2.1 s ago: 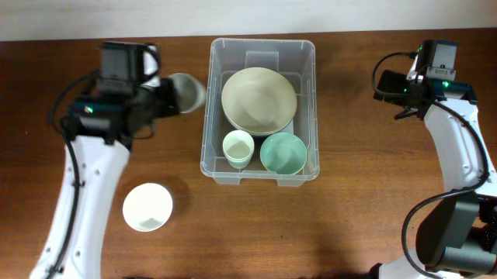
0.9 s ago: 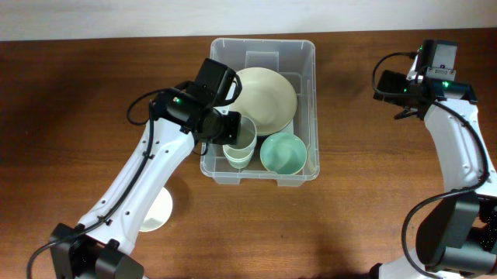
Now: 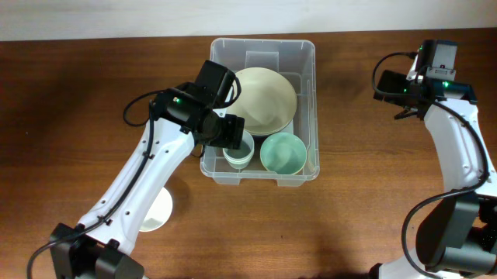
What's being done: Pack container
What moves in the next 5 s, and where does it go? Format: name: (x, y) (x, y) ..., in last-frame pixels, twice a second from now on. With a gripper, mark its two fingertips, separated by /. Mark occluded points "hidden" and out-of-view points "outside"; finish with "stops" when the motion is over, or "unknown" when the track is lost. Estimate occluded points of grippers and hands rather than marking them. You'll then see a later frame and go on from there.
small white bowl: (148, 207) (148, 207) (148, 207) (148, 207) (148, 208) (150, 208) (160, 175) (164, 158) stops
robot's left gripper: (205, 132)/(238, 136) (163, 138)/(195, 135) (146, 170)/(164, 166) (159, 196)/(159, 196) (164, 220)/(164, 220) (168, 206)/(168, 206) (165, 161)/(165, 161) (145, 127)/(145, 127) (120, 130)/(120, 130) (104, 161)/(134, 150) (135, 175)/(158, 164)

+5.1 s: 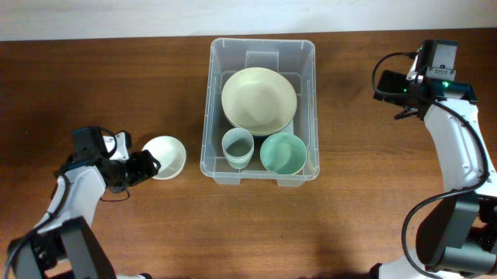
small white bowl: (163, 157) (163, 157) (163, 157) (161, 151) (165, 124) (208, 122) (273, 142) (285, 149) (284, 152) stops
robot's left gripper: (138, 176)/(160, 166) (142, 173)/(158, 165) (145, 174)/(156, 168) (148, 166)/(148, 166) (131, 127)/(132, 127) (215, 109)/(215, 109) (267, 133)/(267, 133) (272, 132)/(272, 132) (269, 133)/(274, 135) (268, 115)/(283, 121) (205, 82)/(243, 90)

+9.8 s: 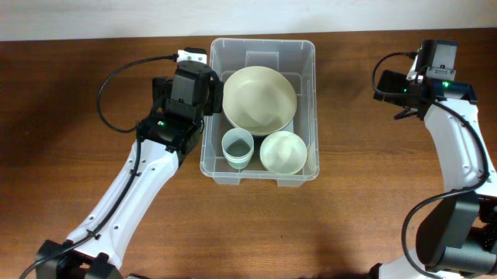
robot's right gripper: (382, 88)/(419, 99) (382, 88)/(419, 99) (411, 63)/(456, 77) (452, 96)/outside (436, 172)/outside (384, 155)/(436, 158) (366, 160)/(412, 161) (357, 169)/(400, 169) stops

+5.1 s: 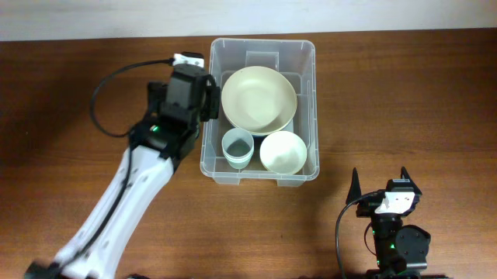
robot's left gripper: (162, 84)/(205, 88) (107, 165)/(160, 166) (127, 186)/(173, 187) (141, 168)/(185, 170) (132, 172)/(175, 173) (126, 178)/(169, 176) stops

